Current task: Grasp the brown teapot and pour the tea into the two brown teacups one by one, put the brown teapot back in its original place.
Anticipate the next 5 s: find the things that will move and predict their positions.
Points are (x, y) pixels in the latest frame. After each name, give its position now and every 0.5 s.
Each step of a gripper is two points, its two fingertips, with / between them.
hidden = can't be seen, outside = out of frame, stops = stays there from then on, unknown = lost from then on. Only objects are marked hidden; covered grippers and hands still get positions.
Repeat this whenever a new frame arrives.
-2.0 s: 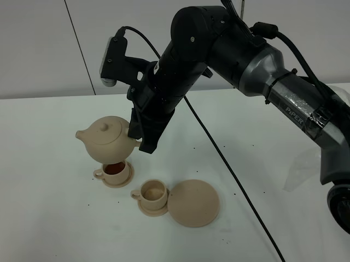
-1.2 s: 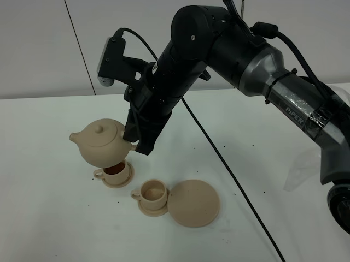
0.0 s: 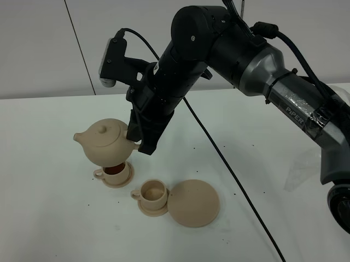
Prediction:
brown teapot: (107, 142) (108, 142) (112, 141) (119, 139) (120, 138) (120, 138) (117, 140) (115, 143) (121, 142) (130, 141) (137, 142)
black robot gripper: (133, 141)/(131, 136) (133, 141)/(131, 136) (137, 140)/(135, 135) (144, 138)/(142, 133) (145, 137)/(142, 132) (144, 137)/(142, 132) (142, 139)/(140, 134) (139, 142)/(137, 137) (144, 141)/(142, 136) (153, 140)/(151, 135) (161, 142)/(159, 136)

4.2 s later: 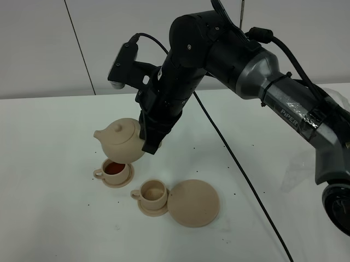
brown teapot: (125, 141) (132, 142) (139, 143) (147, 144) (155, 152) (159, 164) (166, 168) (172, 176) (176, 177) (179, 175) (178, 171)
black robot gripper: (147, 140)/(145, 135) (155, 141)/(153, 136) (163, 142)/(161, 137) (171, 143)/(170, 138) (180, 152)/(179, 147) (184, 166)/(182, 160) (190, 172)/(189, 166) (195, 177)/(194, 172) (199, 177)/(197, 171) (201, 175)/(200, 170) (200, 169)/(199, 164)

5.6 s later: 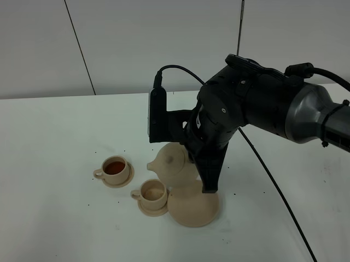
brown teapot: (176, 165) (176, 162) (175, 160) (174, 160) (175, 160) (177, 158) (182, 158) (181, 158) (179, 159) (178, 160) (176, 161)
black robot gripper: (196, 162)/(195, 156) (195, 159)/(194, 153) (194, 156)/(192, 150) (192, 155)/(191, 149) (194, 155)/(192, 150) (195, 153)/(194, 147) (199, 151)/(198, 146) (197, 149)/(195, 144) (194, 150)/(192, 145) (193, 151)/(191, 146) (191, 151)/(189, 147)

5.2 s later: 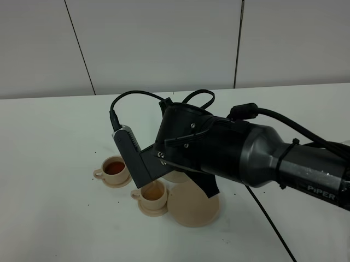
black robot gripper: (191, 152)/(189, 147) (190, 152)/(187, 147) (187, 153)/(185, 149) (186, 154)/(183, 150) stops

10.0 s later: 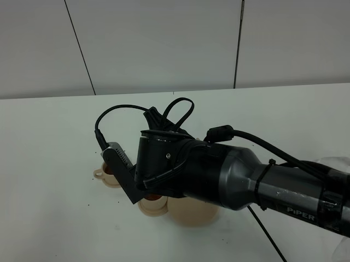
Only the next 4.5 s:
brown teapot: hidden hidden hidden (179, 160) (191, 157) (191, 167) (192, 173) (194, 181) (192, 185) (191, 190)
black robot gripper: (182, 154)/(179, 150) (184, 155)/(182, 150) (186, 156)/(184, 151) (195, 154)/(193, 149) (210, 154)/(209, 148) (213, 166)/(212, 160) (215, 173)/(215, 168) (217, 182)/(217, 177) (215, 185)/(215, 180) (214, 190)/(214, 185)

